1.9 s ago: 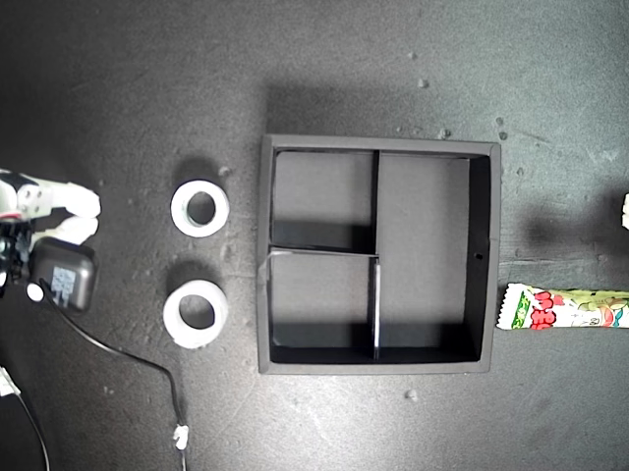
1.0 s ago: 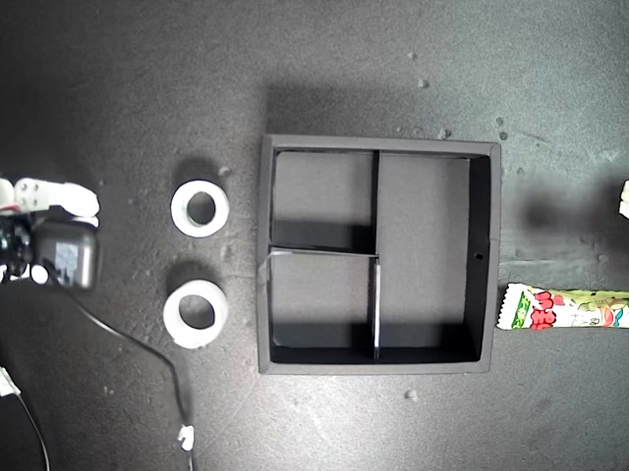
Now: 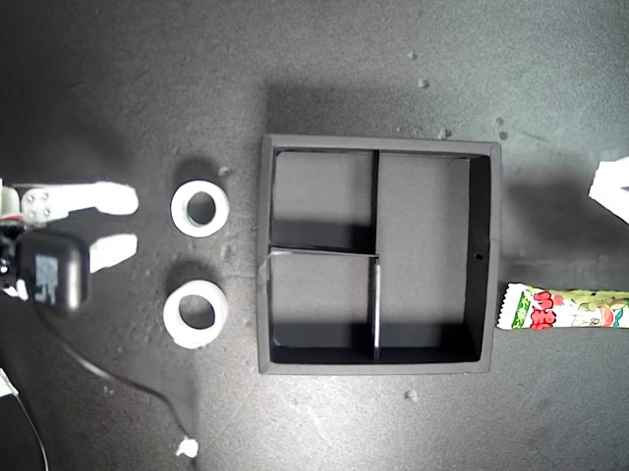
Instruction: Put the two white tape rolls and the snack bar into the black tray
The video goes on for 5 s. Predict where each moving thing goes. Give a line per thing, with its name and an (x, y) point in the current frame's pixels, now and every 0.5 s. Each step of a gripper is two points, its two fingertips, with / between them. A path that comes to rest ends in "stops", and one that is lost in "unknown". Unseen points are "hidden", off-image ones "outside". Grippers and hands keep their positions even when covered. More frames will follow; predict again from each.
white tape roll: (200, 208) (200, 208) (200, 208) (200, 208) (196, 201) (189, 193) (191, 189) (189, 188) (186, 188) (192, 189) (196, 190)
colorful snack bar: (585, 308) (585, 308) (585, 308) (585, 308) (585, 308) (585, 308) (585, 308) (584, 299) (584, 288) (584, 280) (574, 274)
left gripper: (136, 200)/(135, 243) (161, 171)/(152, 221) (202, 213)/(174, 257) (210, 211)/(181, 259) (204, 200)/(183, 244) (197, 193)/(186, 227) (197, 190)/(190, 219) (194, 192)/(188, 219) (191, 194)/(185, 220) (196, 196)/(190, 222) (199, 197)/(194, 224)
right gripper: (599, 173)/(591, 192) (595, 180)/(593, 201) outside outside outside (592, 215)/(606, 291) (594, 250)/(588, 337) (591, 260)/(583, 328) (587, 264)/(582, 306) (587, 253)/(584, 293) (577, 246)/(577, 283)

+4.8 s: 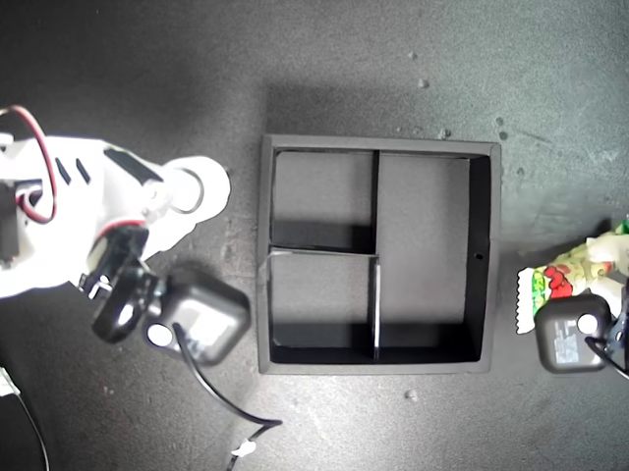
white tape roll: (196, 189) (196, 190) (196, 190) (202, 194) (235, 210) (273, 245) (293, 289) (300, 287) (303, 287) (295, 294) (295, 294)
colorful snack bar: (584, 275) (559, 274) (533, 273) (509, 277) (486, 302) (483, 300) (482, 297) (462, 291) (443, 283) (427, 272) (427, 272)
left gripper: (199, 197)/(194, 224) (199, 197)/(194, 224) (199, 197)/(194, 224) (206, 201)/(200, 227) (238, 218)/(230, 245) (279, 253)/(267, 279) (302, 296)/(290, 320) (310, 290)/(295, 320) (318, 286)/(299, 321) (293, 251)/(273, 297) (211, 277)/(193, 333)
right gripper: (588, 246)/(586, 285) (561, 246)/(564, 280) (534, 245)/(543, 275) (508, 252)/(521, 276) (482, 292)/(497, 299) (478, 289)/(494, 297) (478, 287)/(493, 295) (467, 284)/(494, 298) (464, 268)/(500, 289) (514, 175)/(547, 230) (581, 198)/(591, 258)

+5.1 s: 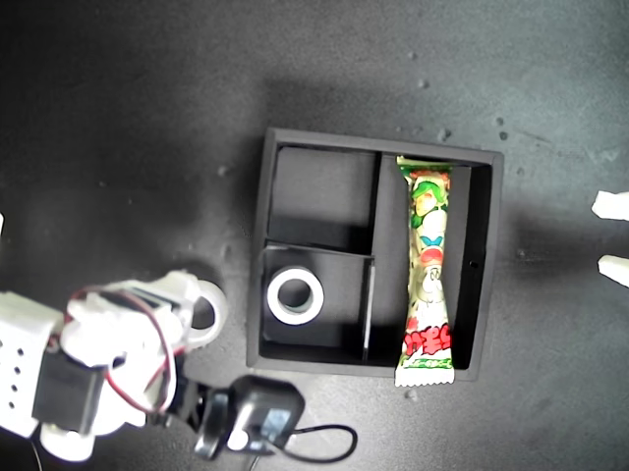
white tape roll: (295, 294) (295, 294) (295, 294) (295, 294) (295, 294) (294, 294) (292, 291) (285, 283) (278, 276) stops
wide white tape roll: (196, 314) (196, 314) (196, 314) (172, 282) (256, 230) (320, 183) (309, 163) (313, 167) (317, 171) (300, 172) (303, 173)
colorful snack bar: (427, 272) (427, 272) (427, 272) (427, 272) (427, 272) (426, 271) (422, 269) (415, 267) (408, 265) stops
black divided tray: (375, 255) (375, 255) (375, 255) (375, 255) (375, 255) (375, 255) (370, 251) (365, 247) (360, 242) stops
left gripper: (195, 285)/(177, 342) (201, 316)/(179, 374) (200, 301)/(184, 348) (174, 278)/(167, 311) (260, 229)/(251, 259) (327, 184)/(316, 214) (312, 151)/(296, 192) (260, 109)/(238, 160) (207, 67)/(181, 128) (118, 165)/(117, 186) (112, 178)/(112, 196)
right gripper: (594, 205)/(599, 265) (588, 208)/(595, 267) (582, 216)/(589, 273) (572, 222)/(580, 274) (569, 226)/(577, 275) (566, 229)/(575, 277) (571, 224)/(580, 274) (598, 199)/(602, 253) (624, 174)/(625, 232) (621, 216)/(619, 234) (616, 207)/(615, 225)

